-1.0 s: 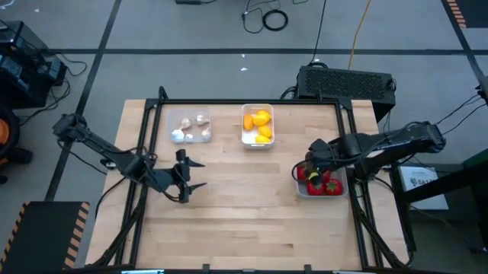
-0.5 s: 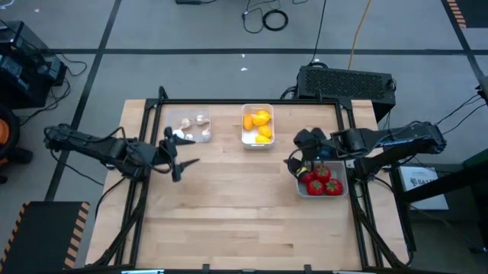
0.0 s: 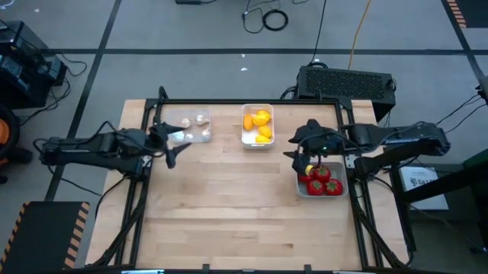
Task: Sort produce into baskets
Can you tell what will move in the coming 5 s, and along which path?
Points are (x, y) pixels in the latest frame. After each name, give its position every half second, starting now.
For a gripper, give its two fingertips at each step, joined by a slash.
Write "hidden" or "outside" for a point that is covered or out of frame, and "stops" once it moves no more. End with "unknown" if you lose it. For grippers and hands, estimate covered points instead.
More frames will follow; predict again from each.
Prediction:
robot's left gripper: (187, 129)/(192, 144) (183, 128)/(186, 135) (194, 145)/(194, 146) (196, 150)/(196, 150) (190, 147)/(191, 147) stops
robot's right gripper: (283, 153)/(288, 142) (293, 143)/(293, 142) (290, 152)/(290, 152) (293, 155)/(293, 155) (299, 154)/(299, 154) (300, 159)/(300, 159) stops

